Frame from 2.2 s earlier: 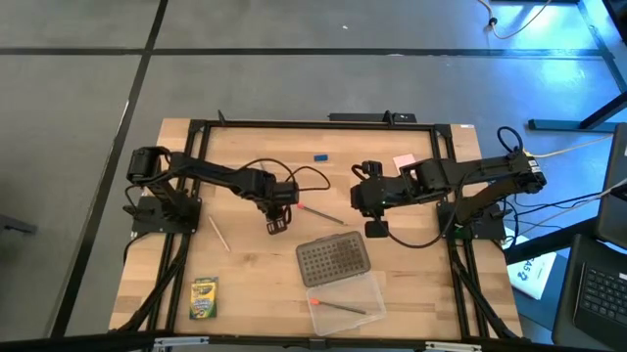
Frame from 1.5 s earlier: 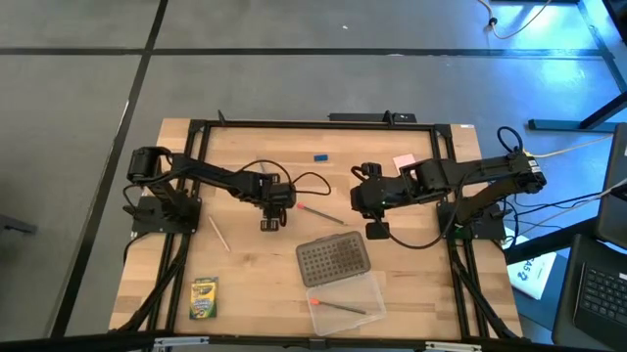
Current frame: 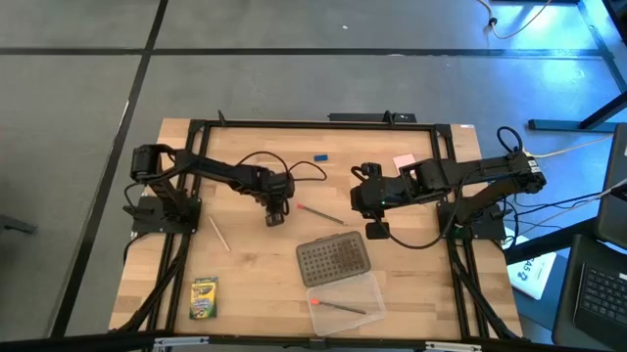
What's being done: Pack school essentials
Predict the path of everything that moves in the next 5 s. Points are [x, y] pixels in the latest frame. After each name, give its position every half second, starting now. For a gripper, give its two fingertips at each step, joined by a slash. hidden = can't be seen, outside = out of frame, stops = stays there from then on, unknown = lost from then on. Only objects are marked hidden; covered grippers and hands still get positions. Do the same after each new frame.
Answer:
yellow-handled scissors: hidden hidden hidden hidden hidden hidden [271, 198] [273, 202] [276, 207] [281, 210] [285, 210]
robot's left gripper: [278, 203]/[279, 210] [277, 201]/[279, 208] [277, 201]/[279, 208] [277, 203]/[277, 206] [277, 203]/[277, 206] [277, 204]/[278, 206] [277, 212]/[277, 214] [278, 219]/[278, 221] [280, 223]/[280, 226] [281, 226]/[281, 227] [285, 230]/[285, 230]

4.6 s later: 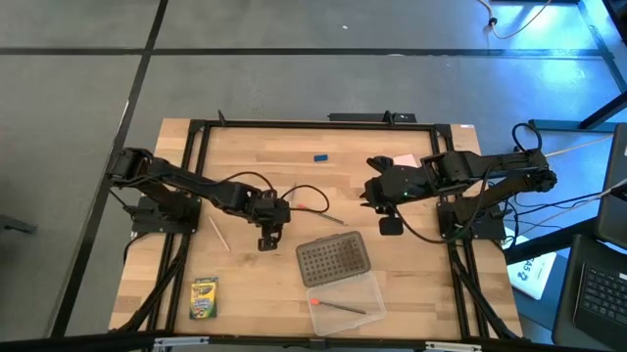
yellow-handled scissors: [282, 210] [286, 210] [289, 210] [290, 210] [290, 210] [294, 211] [297, 211] [300, 215] [309, 226] [318, 238] [325, 251]
robot's left gripper: [282, 226]/[282, 228] [285, 230]/[285, 230] [287, 229]/[287, 234] [290, 229]/[290, 235] [290, 230]/[290, 235] [289, 231]/[290, 232] [290, 231]/[290, 232] [287, 229]/[287, 230] [289, 228]/[289, 230] [301, 246]/[300, 248] [309, 278]/[309, 280]
robot's right gripper: [361, 205]/[361, 198] [362, 205]/[361, 198] [362, 205]/[361, 198] [362, 205]/[361, 198] [362, 205]/[362, 198] [362, 205]/[362, 198] [362, 205]/[362, 198] [362, 205]/[362, 198] [365, 205]/[364, 198] [375, 200]/[374, 193] [381, 205]/[379, 197]

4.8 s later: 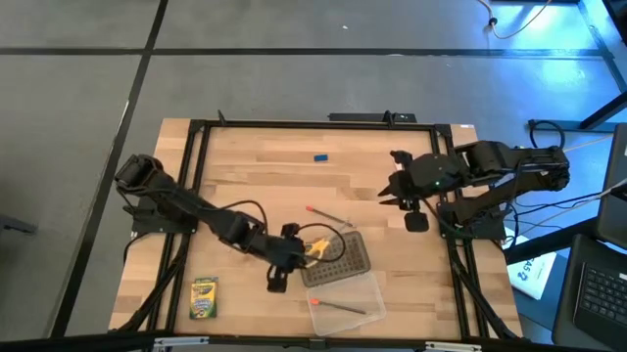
yellow-handled scissors: [323, 244] [327, 260] [332, 275] [335, 288] [333, 287] [332, 280] [332, 282] [332, 283] stops
dark pencil with orange eraser cap: [339, 307] [339, 307] [339, 307] [339, 307] [338, 305] [335, 297] stops
robot's left gripper: [306, 266]/[306, 268] [312, 291]/[311, 293] [317, 305]/[316, 307] [316, 310]/[315, 312] [312, 307]/[312, 309] [310, 296]/[310, 298] [308, 297]/[307, 299] [308, 297]/[307, 298] [310, 293]/[307, 297] [308, 291]/[305, 297] [275, 275]/[275, 281]

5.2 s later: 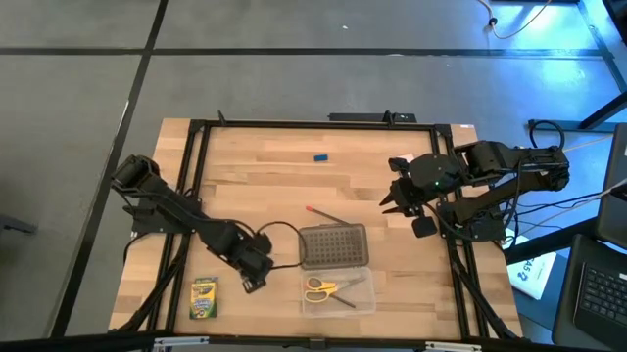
robot's left gripper: [251, 264]/[253, 270] [230, 258]/[233, 263] [211, 286]/[216, 290] [205, 296]/[211, 299] [206, 300]/[211, 303] [207, 304]/[213, 306] [200, 309]/[205, 311] [195, 307]/[211, 312] [193, 305]/[219, 312] [206, 301]/[232, 307] [220, 291]/[245, 299]
robot's right gripper: [383, 213]/[381, 206] [382, 214]/[379, 207] [382, 214]/[379, 207] [382, 216]/[379, 209] [379, 226]/[375, 219] stops

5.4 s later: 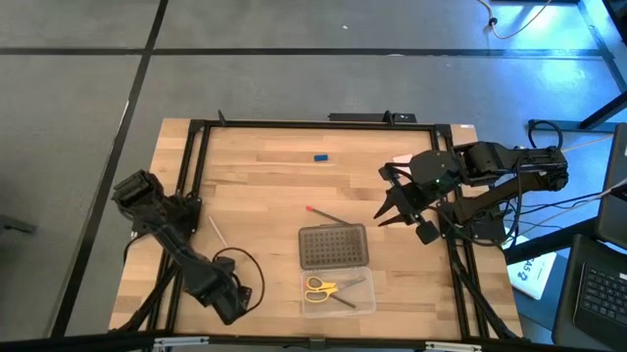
yellow and green crayon box: hidden [219, 290] [219, 290] [219, 289] [219, 289] [219, 289] [219, 289] [245, 282] [277, 272] [309, 262] [320, 272]
robot's left gripper: [209, 292]/[235, 299] [209, 290]/[234, 297] [212, 289]/[237, 295] [213, 284]/[237, 292] [213, 285]/[237, 293] [214, 284]/[235, 291] [218, 284]/[236, 291] [236, 276]/[252, 284] [269, 264]/[281, 280] [304, 258]/[306, 280] [319, 265]/[318, 288]

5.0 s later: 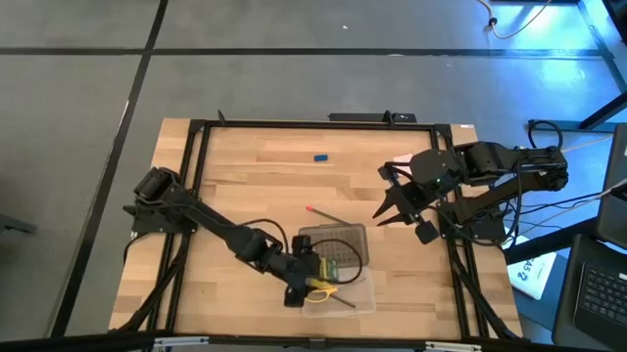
yellow and green crayon box: [320, 272] [323, 280] [323, 281] [324, 282] [324, 286] stops
robot's left gripper: [319, 265]/[318, 288] [323, 273]/[320, 294] [323, 275]/[320, 296] [323, 274]/[321, 295] [322, 278]/[320, 298] [322, 276]/[320, 299] [325, 270]/[323, 296] [314, 242]/[315, 269] [273, 214]/[285, 236] [238, 218]/[257, 235] [230, 226]/[248, 243]
robot's right gripper: [378, 226]/[374, 219] [378, 226]/[374, 219] [379, 227]/[375, 220] [379, 227]/[375, 220] [379, 227]/[375, 220] [378, 227]/[374, 220] [378, 227]/[374, 220] [378, 227]/[374, 220] [378, 226]/[374, 220] [378, 226]/[374, 220] [370, 205]/[369, 198]

